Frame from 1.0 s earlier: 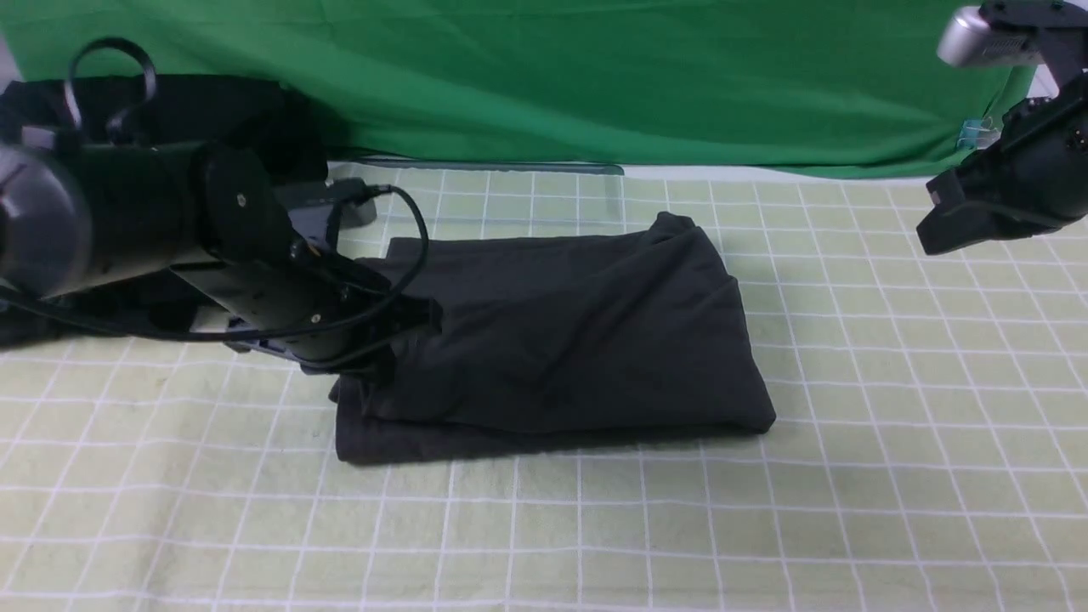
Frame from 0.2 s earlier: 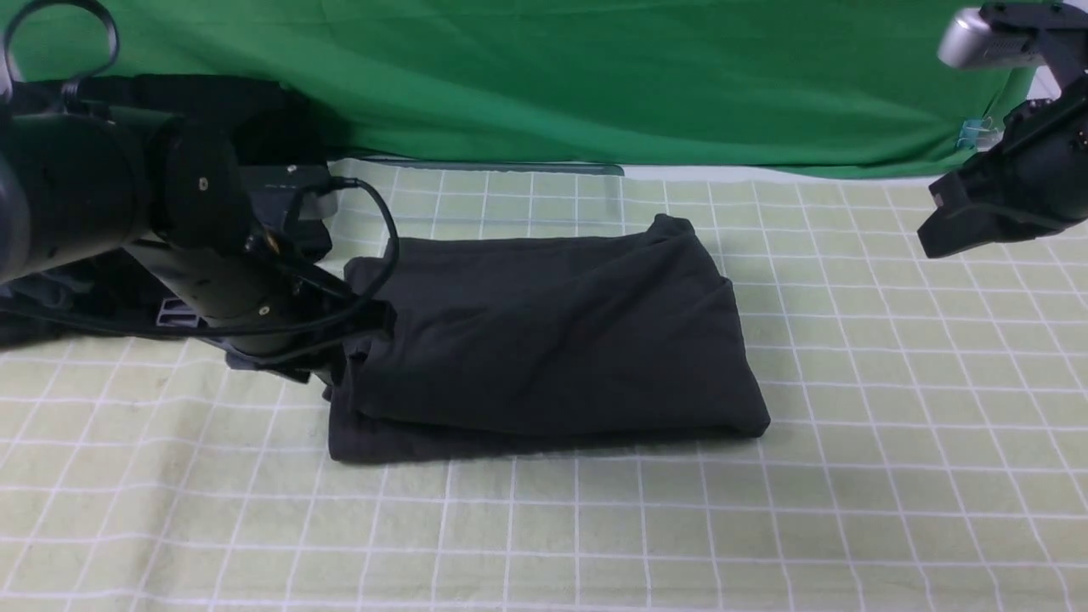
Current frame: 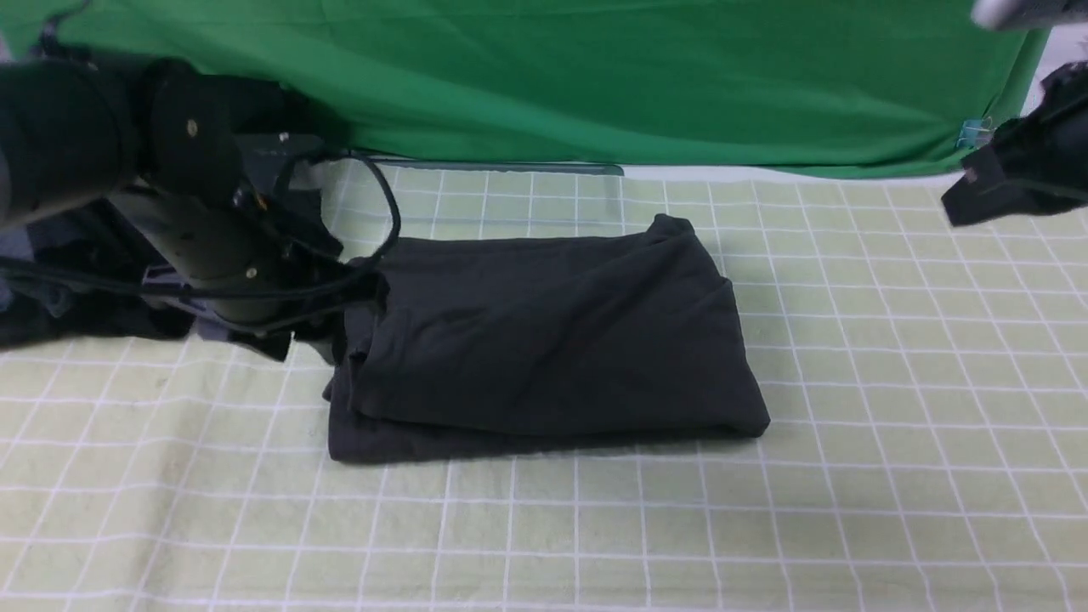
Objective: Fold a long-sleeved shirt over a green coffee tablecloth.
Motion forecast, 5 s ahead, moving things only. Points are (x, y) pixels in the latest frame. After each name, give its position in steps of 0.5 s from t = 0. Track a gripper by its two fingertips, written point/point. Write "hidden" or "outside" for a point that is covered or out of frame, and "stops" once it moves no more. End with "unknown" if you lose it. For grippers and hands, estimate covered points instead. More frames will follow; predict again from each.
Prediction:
robot's left gripper: (289, 349)/(336, 351) (281, 218)/(282, 218) (121, 362)/(121, 362) (89, 349)/(90, 349) (85, 369)/(86, 369) (42, 372)/(44, 372) outside (15, 563)/(17, 563) stops
robot's right gripper: (952, 210)/(953, 210) outside outside outside outside outside stops

